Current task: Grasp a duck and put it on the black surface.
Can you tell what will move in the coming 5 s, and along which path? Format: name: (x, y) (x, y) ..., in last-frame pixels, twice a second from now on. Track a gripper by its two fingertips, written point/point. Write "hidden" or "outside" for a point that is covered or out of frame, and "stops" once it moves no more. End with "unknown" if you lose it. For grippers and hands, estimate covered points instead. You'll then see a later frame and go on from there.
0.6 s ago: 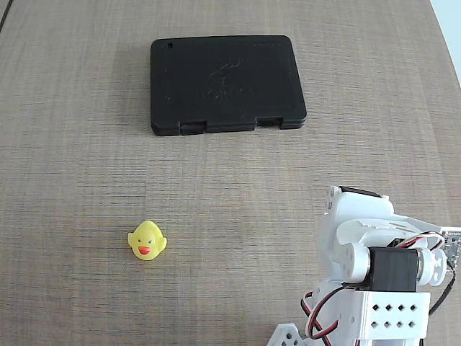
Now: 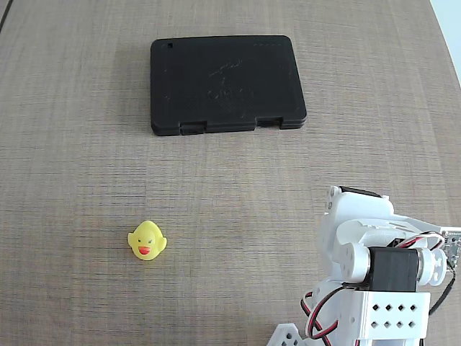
yellow rubber duck: (147, 240) (147, 240) (147, 240) (147, 240) (147, 240) hidden hidden hidden (141, 237) (143, 238) (161, 239)
gripper: (338, 215)/(338, 215) (352, 163)/(352, 163) (220, 159)/(217, 152) (186, 250)/(156, 223) (173, 251)/(144, 225) (152, 254)/(121, 230) (151, 253)/(136, 241) (154, 243)/(146, 235) (154, 245)/(129, 221) (150, 241)/(144, 235) (167, 241)/(162, 236)

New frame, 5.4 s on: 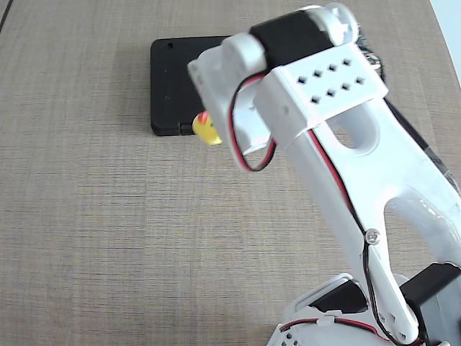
yellow rubber duck: (210, 128) (225, 74) (222, 76) (218, 70) stops
gripper: (224, 130)/(220, 121) (236, 81)/(235, 73) (234, 84)/(233, 77) (234, 82)/(231, 58) (285, 33)/(285, 19) (331, 108)/(331, 107) (334, 165)/(334, 164) (334, 182)/(334, 182) (341, 183)/(341, 182) (341, 183)/(341, 183) unknown

